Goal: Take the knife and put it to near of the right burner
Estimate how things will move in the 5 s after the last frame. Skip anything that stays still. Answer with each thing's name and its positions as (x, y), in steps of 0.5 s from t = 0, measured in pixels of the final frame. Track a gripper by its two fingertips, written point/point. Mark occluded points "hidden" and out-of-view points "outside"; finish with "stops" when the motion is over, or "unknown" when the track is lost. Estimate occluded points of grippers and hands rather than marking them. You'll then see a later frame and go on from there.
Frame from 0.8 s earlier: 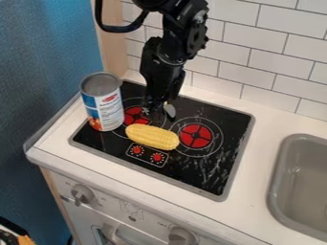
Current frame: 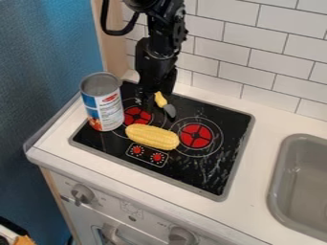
toy knife with yellow handle: (163, 103) (163, 103) (163, 103) (164, 103) (165, 104) (167, 98) (184, 96) (208, 125) (215, 153) (213, 160) (211, 167)
black robot gripper: (148, 111)/(166, 95) (146, 104)/(164, 88) (148, 99)/(165, 83) (150, 102)/(162, 90) (152, 104)/(161, 95) (153, 98)/(162, 89) (171, 96)/(182, 86) (196, 122)/(211, 113) (203, 147)/(221, 139) (197, 154)/(223, 144) (192, 160)/(224, 149)

